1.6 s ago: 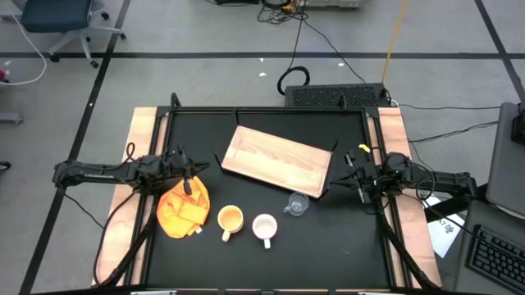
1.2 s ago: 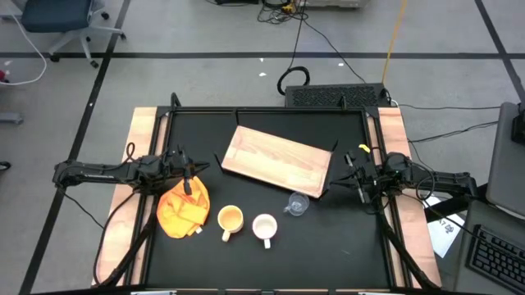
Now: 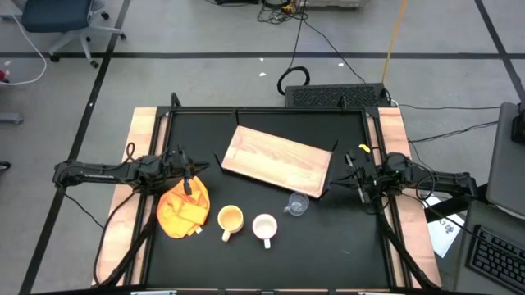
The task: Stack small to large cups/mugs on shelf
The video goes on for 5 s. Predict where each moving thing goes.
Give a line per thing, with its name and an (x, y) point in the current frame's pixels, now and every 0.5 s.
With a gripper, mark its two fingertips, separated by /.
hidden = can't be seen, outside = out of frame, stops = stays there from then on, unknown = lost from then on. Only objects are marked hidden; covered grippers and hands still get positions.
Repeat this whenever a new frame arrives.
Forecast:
right gripper: (330, 182)/(330, 184) (332, 181)/(332, 182) (333, 179)/(333, 181) (326, 177)/(326, 179) (316, 178)/(316, 179) (302, 180)/(302, 181) (293, 187)/(294, 188) (290, 185)/(291, 187) (295, 178)/(296, 180) (295, 182)/(295, 184) (297, 184)/(298, 185)

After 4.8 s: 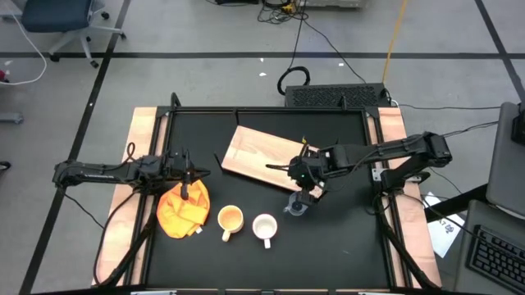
right gripper: (296, 183)/(297, 184) (298, 185)/(299, 187) (299, 189)/(300, 192) (298, 193)/(300, 199) stops

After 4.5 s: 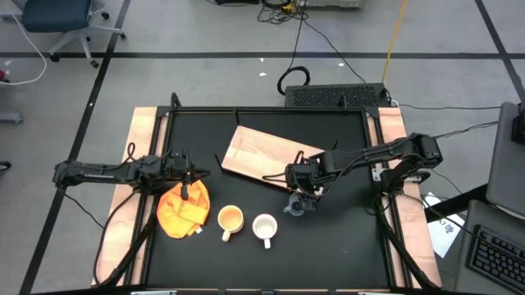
clear plastic cup: (298, 204) (298, 204) (298, 204) (298, 204) (300, 204) (299, 204) (295, 203) (293, 201) (288, 193) (287, 188) (278, 177)
right gripper: (296, 191)/(299, 201) (297, 191)/(300, 201) (297, 192)/(300, 201) (298, 193)/(300, 202) (299, 195)/(301, 200) (298, 195)/(300, 199) (295, 193)/(296, 197) (293, 191)/(295, 194) (289, 182)/(290, 185) (288, 177)/(289, 180) (280, 166)/(281, 170)

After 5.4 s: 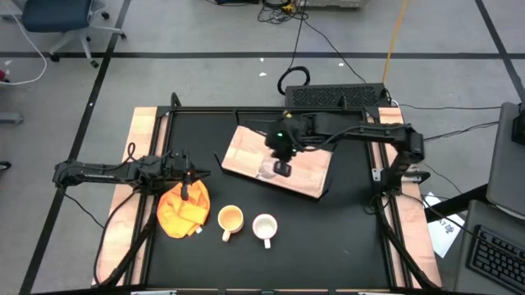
clear plastic cup: (268, 168) (261, 164) (257, 155) (256, 146) (256, 151) (258, 154) (259, 153) (263, 157) (264, 159) stops
right gripper: (271, 157)/(272, 161) (264, 154)/(264, 157) (260, 145)/(259, 148) (260, 136)/(259, 139) (260, 140)/(259, 143) (260, 144)/(259, 147) (262, 143)/(261, 146) (265, 146)/(264, 150) (266, 148)/(265, 151) stops

